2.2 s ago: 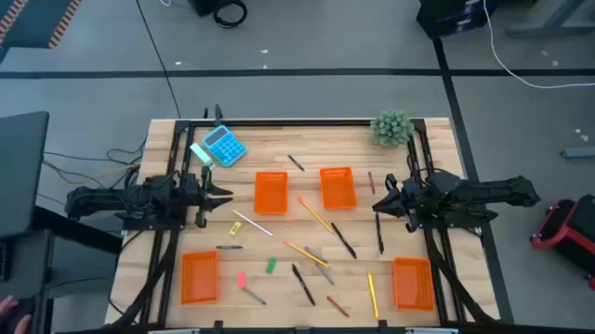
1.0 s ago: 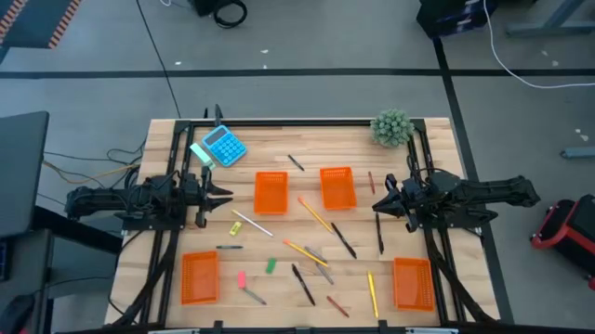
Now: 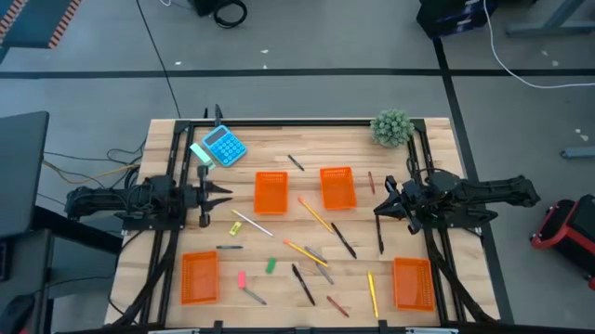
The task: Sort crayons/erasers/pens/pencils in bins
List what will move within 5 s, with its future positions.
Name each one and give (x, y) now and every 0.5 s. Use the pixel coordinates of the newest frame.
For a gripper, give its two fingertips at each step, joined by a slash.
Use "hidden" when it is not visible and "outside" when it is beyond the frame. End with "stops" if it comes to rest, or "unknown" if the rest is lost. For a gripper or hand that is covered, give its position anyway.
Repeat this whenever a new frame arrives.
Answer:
robot's left gripper: (232, 193)/(233, 199) (225, 184)/(225, 190) (214, 152)/(216, 157) (252, 145)/(256, 153) (259, 151)/(262, 160) (258, 156)/(261, 165) (259, 158)/(262, 168) stops
robot's right gripper: (374, 213)/(373, 211) (375, 204)/(374, 202) (373, 189)/(372, 188) (377, 171)/(378, 171) (379, 183)/(384, 179) (371, 181)/(376, 179) (369, 181)/(374, 180) (368, 181)/(373, 179) (371, 186)/(376, 185) stops

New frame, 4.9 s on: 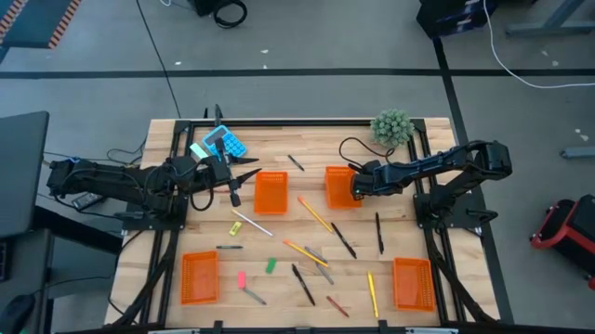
dark red crayon: hidden hidden hidden (348, 177) (338, 186) (336, 188) stops
robot's right gripper: (372, 185)/(373, 185) (371, 183)/(372, 182) (366, 177)/(368, 176) (345, 182)/(347, 181) (338, 190)/(339, 189) (338, 192)/(339, 191) (335, 189)/(339, 187) (325, 183)/(329, 181) (323, 192)/(326, 189) (325, 211)/(328, 207) (357, 226)/(362, 223)

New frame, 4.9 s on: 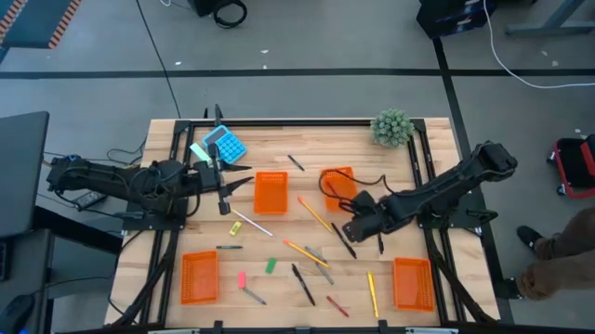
black pen: (379, 233) (379, 233) (379, 233) (379, 233) (379, 233) (379, 234) (380, 236) (380, 238) (393, 266) hidden hidden
robot's right gripper: (355, 221)/(359, 218) (368, 226)/(372, 225) (377, 230)/(381, 228) (377, 236)/(382, 234) (377, 239)/(382, 237) (379, 240)/(384, 238) (381, 238)/(383, 237) (378, 244)/(380, 244) (396, 277)/(398, 276) (409, 291)/(410, 290) (424, 295)/(426, 294)

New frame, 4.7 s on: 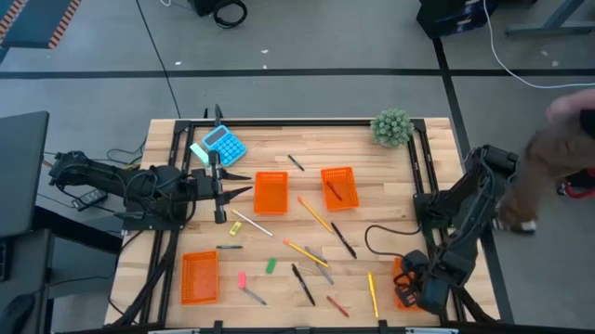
robot's left gripper: (252, 179)/(252, 187) (251, 176)/(252, 184) (251, 178)/(252, 186) (257, 228)/(256, 235) (264, 259)/(262, 264) (263, 272)/(261, 277) (255, 280)/(252, 285) (253, 282)/(250, 287) (262, 261)/(261, 267) (265, 235)/(265, 242) (267, 209)/(267, 224)
robot's right gripper: (421, 295)/(423, 294) (423, 290)/(425, 289) (418, 286)/(419, 285) (411, 284)/(416, 281) (411, 287)/(415, 284) (381, 287)/(383, 282) (356, 280)/(358, 274) (347, 271)/(349, 266) (337, 240)/(339, 235) (340, 240)/(342, 235) (359, 258)/(363, 254)

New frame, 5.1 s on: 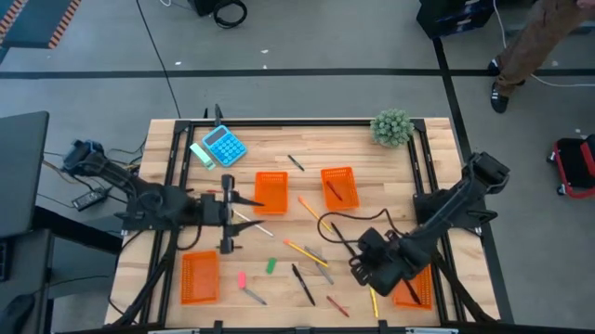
black pen: (344, 240) (344, 240) (344, 240) (344, 240) (344, 240) (344, 240) (345, 241) (348, 242) (351, 244) (354, 245) (356, 244)
robot's left gripper: (264, 202)/(264, 218) (256, 189)/(255, 204) (253, 179)/(254, 193) (253, 185)/(253, 199) stops
robot's right gripper: (359, 257)/(363, 253) (354, 245)/(358, 241) (347, 229)/(350, 225) (347, 236)/(351, 231) (348, 239)/(350, 234) (337, 240)/(340, 236) (346, 239)/(350, 235) (350, 242)/(354, 238) (356, 242)/(359, 237) (360, 239)/(360, 238) (364, 242)/(365, 242)

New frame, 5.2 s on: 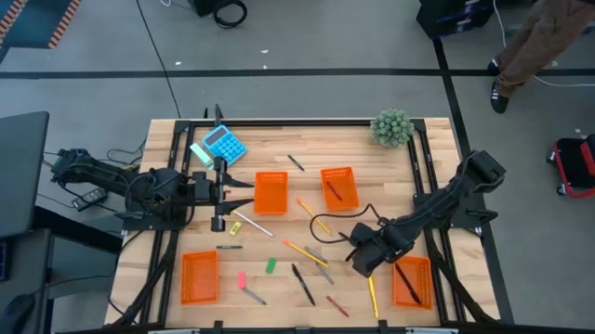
black pen: (356, 244) (356, 244) (356, 244) (356, 244) (356, 244) (356, 247) (356, 246) (358, 246) (363, 259) (386, 268) (410, 277)
robot's right gripper: (365, 251)/(367, 247) (373, 253)/(377, 247) (371, 256)/(375, 250) (370, 255)/(373, 249) (367, 252)/(370, 245) (368, 252)/(371, 246) (369, 249)/(370, 247) (365, 251)/(366, 249) (376, 267)/(377, 265) (417, 281)/(419, 280) (426, 286)/(428, 285)

